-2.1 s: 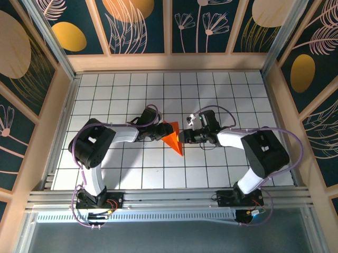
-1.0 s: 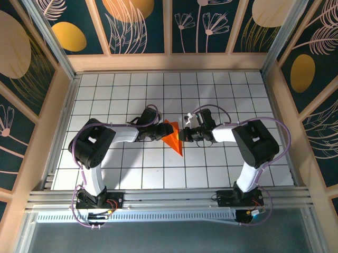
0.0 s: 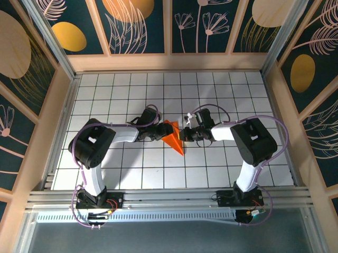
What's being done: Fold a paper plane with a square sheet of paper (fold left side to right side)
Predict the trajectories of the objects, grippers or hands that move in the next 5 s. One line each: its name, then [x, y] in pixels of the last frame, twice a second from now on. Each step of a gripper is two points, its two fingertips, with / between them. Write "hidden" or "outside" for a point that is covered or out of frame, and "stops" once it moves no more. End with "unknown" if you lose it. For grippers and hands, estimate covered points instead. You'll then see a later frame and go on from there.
robot's left gripper: [166, 134]/[172, 132] [167, 134]/[173, 131] [169, 129]/[171, 129] [174, 130]/[174, 130] [172, 133]/[172, 133] stops
robot's right gripper: [179, 138]/[179, 138] [179, 138]/[179, 138] [179, 138]/[179, 138] [179, 138]/[179, 138] [179, 138]/[179, 138] [179, 138]/[179, 138] [179, 136]/[182, 136] [180, 135]/[180, 135] [177, 145]/[177, 145] [178, 150]/[178, 150] [179, 152]/[179, 152]

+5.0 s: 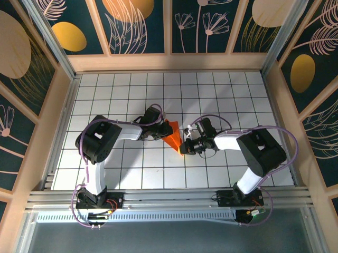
robot's right gripper: [179, 152]/[179, 152] [179, 153]/[179, 153] [180, 154]/[180, 154] [180, 154]/[180, 154] [175, 146]/[175, 146] [176, 147]/[176, 147] [176, 150]/[176, 150] [177, 152]/[177, 152] [179, 156]/[179, 156] [178, 151]/[178, 151] [175, 142]/[176, 142]

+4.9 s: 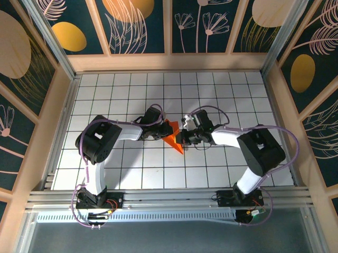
orange folded paper: [172, 135] [172, 135] [172, 135] [172, 135] [171, 134] [171, 134] [171, 133] [171, 131] [171, 128] stops
robot's left gripper: [172, 133]/[172, 133] [172, 133]/[172, 133] [172, 133]/[172, 133] [172, 129]/[172, 129] [175, 134]/[175, 134] [174, 138]/[174, 138] [174, 137]/[174, 137] [172, 133]/[172, 133] [172, 128]/[172, 128] [170, 122]/[170, 122] [169, 117]/[169, 117]

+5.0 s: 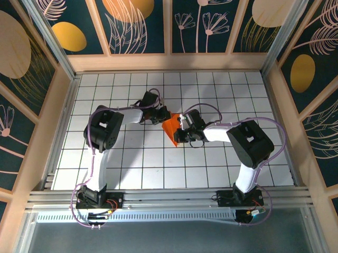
orange folded paper: [172, 126] [172, 126] [171, 127] [171, 127] [171, 129] [168, 130] [168, 130] [168, 130] [168, 130] [168, 130] [166, 133]
robot's left gripper: [169, 118]/[169, 118] [167, 112]/[167, 112] [153, 110]/[153, 110] [172, 122]/[172, 122] [172, 124]/[172, 124] [170, 126]/[170, 126] [170, 126]/[170, 126] [170, 126]/[170, 126] [169, 126]/[169, 126] [169, 126]/[169, 126] [167, 128]/[167, 128]

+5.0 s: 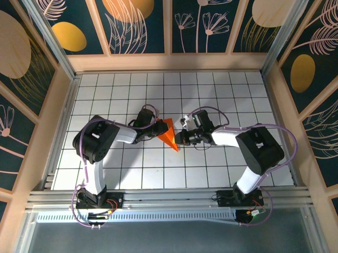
orange folded paper: [166, 133] [166, 133] [166, 133] [166, 133] [166, 133] [169, 125] [172, 110] [167, 108] [168, 108] [168, 107] [168, 103]
robot's left gripper: [167, 128]/[167, 128] [167, 128]/[167, 128] [167, 129]/[167, 129] [166, 127]/[169, 126] [150, 119]/[157, 116] [141, 123]/[150, 120] [148, 109]/[156, 108] [167, 105]/[170, 106] [170, 107]/[170, 107] [169, 105]/[169, 105] [168, 102]/[168, 102]
robot's right gripper: [173, 142]/[173, 142] [171, 147]/[171, 147] [174, 151]/[174, 151] [179, 142]/[182, 142] [171, 132]/[178, 131] [169, 133]/[169, 133] [178, 109]/[178, 109] [176, 109]/[176, 109] [175, 111]/[175, 111] [178, 107]/[180, 106] [194, 106]/[203, 101]

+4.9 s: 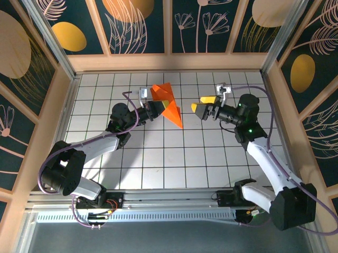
orange folded paper: [167, 103] [169, 104] [173, 105] [174, 107] [176, 105] [177, 99] [181, 103] [186, 114] [188, 123] [184, 126] [184, 126]
robot's left gripper: [168, 102]/[168, 102] [170, 103]/[170, 103] [174, 106]/[174, 106] [174, 107]/[174, 107] [172, 104]/[173, 106] [144, 107]/[153, 110] [101, 119]/[116, 116] [100, 122]/[115, 117] [103, 122]/[119, 118] [106, 121]/[122, 117] [123, 116]/[139, 111]
robot's right gripper: [192, 105]/[201, 99] [193, 116]/[198, 110] [182, 125]/[185, 117] [179, 119]/[180, 116] [180, 115]/[180, 115] [182, 110]/[182, 110] [187, 101]/[188, 101] [193, 116]/[193, 116] [186, 128]/[187, 128] [175, 134]/[184, 128] [185, 116]/[204, 114]

